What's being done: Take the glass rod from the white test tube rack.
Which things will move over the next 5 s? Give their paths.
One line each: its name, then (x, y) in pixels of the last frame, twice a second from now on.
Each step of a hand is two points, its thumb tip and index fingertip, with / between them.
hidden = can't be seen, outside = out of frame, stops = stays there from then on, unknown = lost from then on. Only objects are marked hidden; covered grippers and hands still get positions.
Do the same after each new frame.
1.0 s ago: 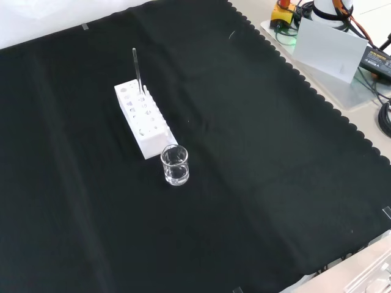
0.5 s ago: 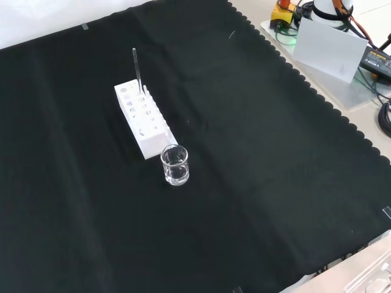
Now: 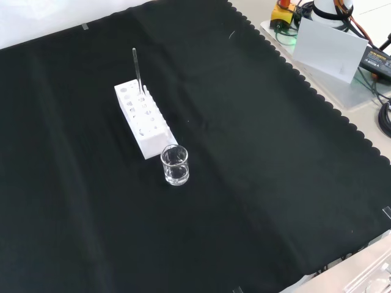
white and black robot hand: outside outside outside outside outside outside outside outside (156, 13)/(115, 12) (152, 11)/(113, 10) (151, 22)/(113, 23)

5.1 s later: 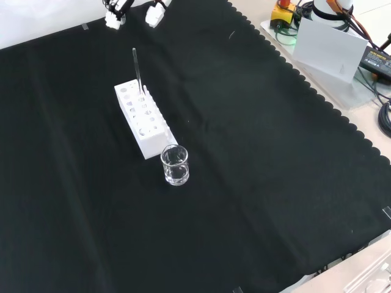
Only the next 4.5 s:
clear glass rod: (139, 82) (139, 82) (139, 82) (139, 82) (139, 82) (138, 82) (135, 80) (133, 68) (140, 53) (146, 39)
white and black robot hand: (151, 24)/(114, 27) (149, 36)/(115, 41) (148, 44)/(118, 50) (146, 51)/(121, 57) (142, 54)/(125, 60) (137, 56)/(130, 61) (134, 53)/(129, 56) (133, 37)/(126, 41) (141, 20)/(136, 23) (150, 3)/(145, 4)

